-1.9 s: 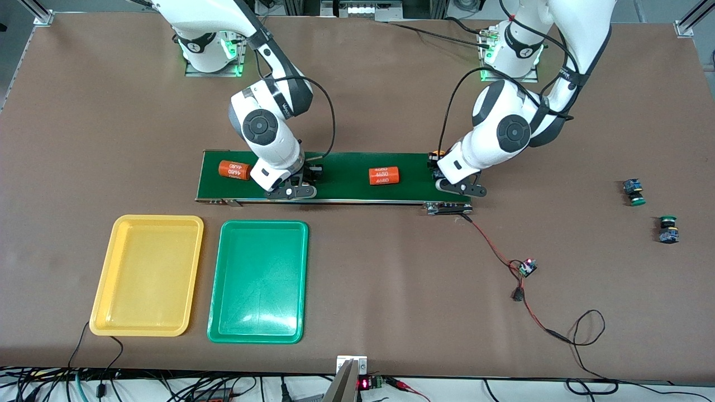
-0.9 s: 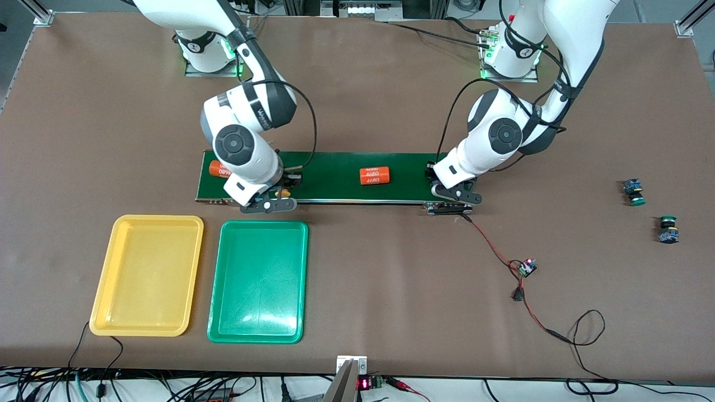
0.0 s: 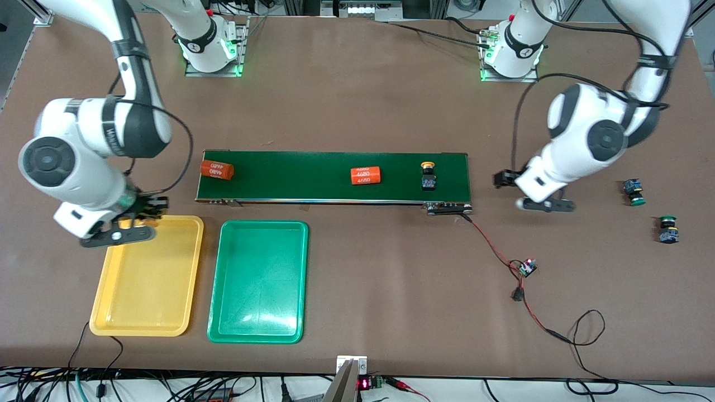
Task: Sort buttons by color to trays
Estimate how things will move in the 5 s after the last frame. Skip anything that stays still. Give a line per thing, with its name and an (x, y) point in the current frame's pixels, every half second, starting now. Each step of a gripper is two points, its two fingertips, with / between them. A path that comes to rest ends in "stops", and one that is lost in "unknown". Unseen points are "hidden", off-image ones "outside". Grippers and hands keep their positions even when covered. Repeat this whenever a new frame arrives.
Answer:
orange cylinder: (217, 170) (211, 169) (207, 166) (203, 164) (196, 163) (186, 164) (176, 164) stops
orange cylinder: (365, 175) (360, 175) (355, 175) (350, 175) (344, 175) (339, 175) (334, 175) (329, 175) (324, 175) (319, 174) (313, 174)
yellow push button: (146, 211) (113, 233) (127, 247) (141, 256) (147, 259) stops
yellow push button: (428, 175) (423, 175) (418, 175) (413, 175) (408, 175) (403, 175) (398, 175) (393, 175) (387, 175) (382, 175) (377, 175)
green push button: (635, 192) hidden hidden hidden (635, 192) (635, 192) (635, 192) (635, 192) (632, 193) (631, 195) (618, 199)
robot's left gripper: (498, 185)/(529, 187) (564, 181)/(594, 177) (590, 180)/(618, 176) (596, 178)/(624, 178) (616, 185)/(646, 187) (619, 182)/(648, 184) (613, 187)/(641, 190) (615, 185)/(641, 187) (622, 185)/(632, 187) (623, 187)/(633, 189) (614, 188)/(625, 191)
robot's right gripper: (143, 218)/(157, 216) (104, 239)/(119, 237) (115, 258)/(128, 257) (134, 264)/(146, 262) (130, 264)/(154, 261) (130, 256)/(162, 251) (131, 230)/(165, 226) (124, 207)/(160, 207) (107, 186)/(146, 187) (87, 171)/(127, 173) (106, 174)/(145, 174)

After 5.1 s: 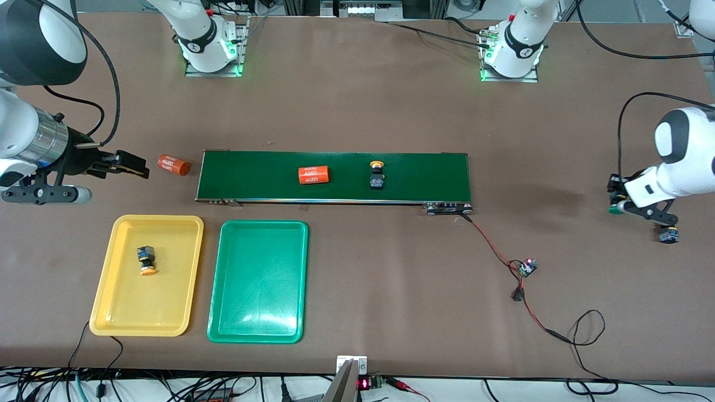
orange cylinder: (313, 174) (308, 174) (303, 174) (297, 174) (294, 174) (289, 174) (285, 174) (280, 174) (276, 174) (271, 174) (267, 174)
yellow push button: (377, 175) (372, 175) (366, 175) (362, 174) (357, 174) (353, 174) (349, 174) (344, 174) (339, 174) (335, 174) (331, 174)
green push button: (617, 200) (564, 203) (501, 192) (457, 177) (443, 177) (442, 178) (442, 179) (443, 179) (442, 179) (439, 179) (435, 180)
robot's left gripper: (609, 189)/(620, 193) (560, 192)/(570, 196) (494, 180)/(505, 183) (452, 172)/(463, 173) (438, 171)/(448, 172) (435, 173)/(445, 175) (436, 173)/(446, 175) (438, 172)/(448, 173) (439, 171)/(453, 173) (449, 176)/(478, 178) (512, 192)/(540, 186)
robot's right gripper: (107, 175)/(146, 175) (112, 177)/(151, 176) (114, 177)/(153, 177) (116, 178)/(155, 178) (116, 178)/(155, 178) (116, 179)/(155, 178) (113, 179)/(152, 179) (109, 184)/(148, 184) (98, 185)/(138, 186) (102, 185)/(141, 186) (122, 186)/(158, 187)

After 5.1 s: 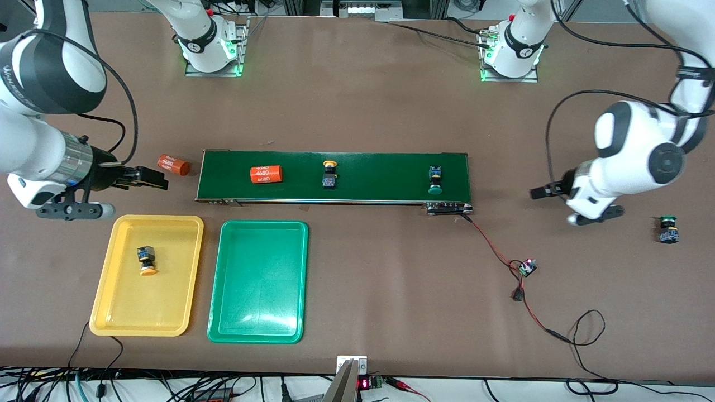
orange cylinder: (266, 174) (261, 174) (257, 174) (252, 174) (247, 174) (243, 174) (238, 174) (234, 174) (228, 174) (222, 174) (218, 174)
yellow push button: (330, 174) (325, 174) (320, 174) (316, 174) (311, 174) (305, 174) (301, 174) (296, 174) (291, 174) (286, 174) (281, 173)
green push button: (435, 180) (430, 180) (425, 180) (421, 180) (416, 180) (411, 180) (407, 180) (402, 180) (396, 180) (392, 180) (387, 180)
robot's left gripper: (532, 194)/(561, 188) (584, 198)/(614, 192) (624, 213)/(655, 211) (640, 223)/(670, 226) (651, 222)/(682, 229) (651, 226)/(681, 235) (652, 227)/(681, 237) (656, 224)/(687, 234) (653, 222)/(683, 234) (648, 224)/(675, 236) (650, 226)/(675, 238)
robot's right gripper: (129, 186)/(165, 186) (147, 182)/(180, 181) (173, 174)/(205, 172) (197, 171)/(229, 167) (218, 170)/(248, 167) (231, 168)/(260, 168) (239, 168)/(269, 170) (251, 172)/(280, 172) (258, 178)/(288, 177) stops

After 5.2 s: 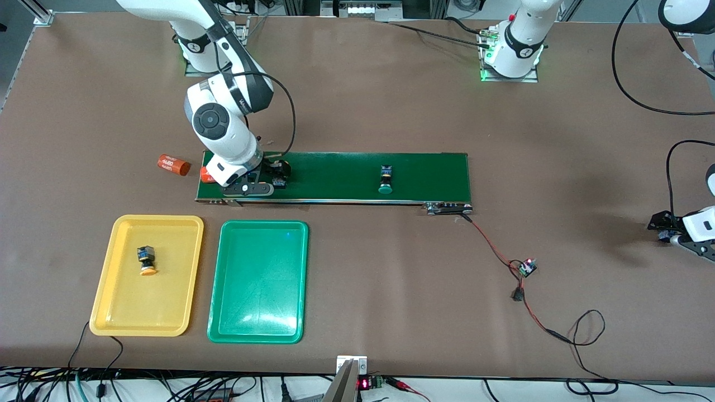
orange cylinder: (216, 174) (211, 174) (207, 174) hidden hidden hidden (180, 200) stops
yellow push button: (279, 173) (277, 172) (274, 171) (244, 177) (215, 184) (187, 192) (170, 215) (166, 232) (169, 242) stops
green push button: (385, 180) (381, 180) (376, 180) (372, 180) (367, 180) (362, 180) (357, 180) (352, 180) (347, 179) (342, 179) (337, 179)
green push button: (665, 229) (667, 228) (666, 226) (606, 210) (545, 194) (491, 180) (464, 175) (449, 173) (452, 177) stops
robot's left gripper: (650, 227)/(673, 238) (658, 231)/(668, 236) (656, 225)/(667, 232) (619, 221)/(630, 227) (557, 212)/(567, 217) (475, 182)/(486, 185) (454, 179)/(465, 182) (440, 179)/(451, 181) (445, 184)/(455, 185) (450, 186)/(460, 188) (449, 188)/(459, 190)
robot's right gripper: (253, 179)/(282, 178) (254, 180)/(283, 180) (256, 181)/(282, 180) (262, 183)/(275, 183) (250, 187)/(263, 187) (172, 205)/(186, 203) (144, 227)/(159, 225) (154, 249)/(168, 246) (158, 254)/(172, 251) (147, 255)/(178, 249) (152, 229)/(185, 226)

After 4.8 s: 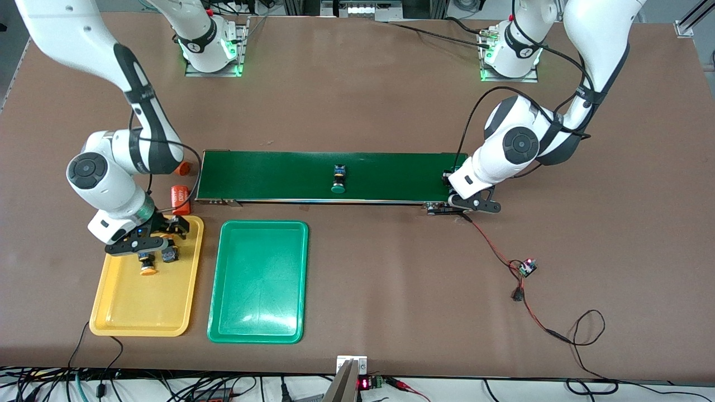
green push button: (338, 179) (334, 179) (329, 179) (324, 179) (319, 179) (314, 179) (309, 179) (305, 179) (301, 179) (296, 179) (291, 179)
green push button: (454, 181) (452, 182) (449, 183) (443, 183) (439, 183) (434, 183) (430, 183) (425, 183) (421, 183) (416, 183) (412, 182)
robot's left gripper: (449, 187)/(459, 189) (446, 188)/(465, 191) (455, 177)/(488, 183) (534, 180)/(575, 178) (599, 181)/(643, 174) (624, 162)/(669, 159) (620, 169)/(665, 167) stops
robot's right gripper: (150, 241)/(182, 237) (156, 207)/(189, 206) (184, 191)/(215, 192) (210, 182)/(240, 185) (235, 175)/(264, 180) (253, 176)/(282, 180) (271, 181)/(300, 185) (275, 182)/(304, 187) (277, 183)/(305, 188) (279, 183)/(306, 189) (278, 177)/(305, 180)

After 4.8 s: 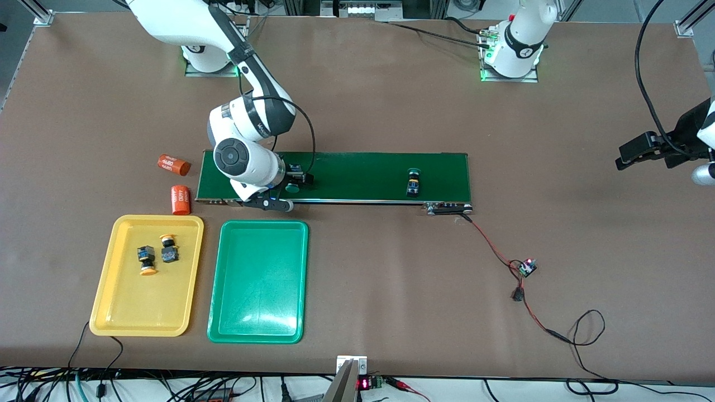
green push button: (293, 179) (289, 179) (284, 181) (264, 204) (243, 227) (235, 243) (241, 253) (243, 261) stops
green push button: (413, 182) (409, 182) (404, 182) (400, 182) (396, 182) (391, 182) (387, 182) (382, 182) (378, 182) (373, 181) (369, 181)
robot's right gripper: (278, 178)/(306, 182) (279, 177)/(298, 178) (280, 179)/(290, 180) (255, 190)/(266, 191) (224, 230)/(236, 230) (232, 253)/(243, 252) (235, 260)/(246, 260) (228, 263)/(254, 261) (220, 243)/(252, 240) (184, 200)/(221, 197) (149, 167)/(186, 164)

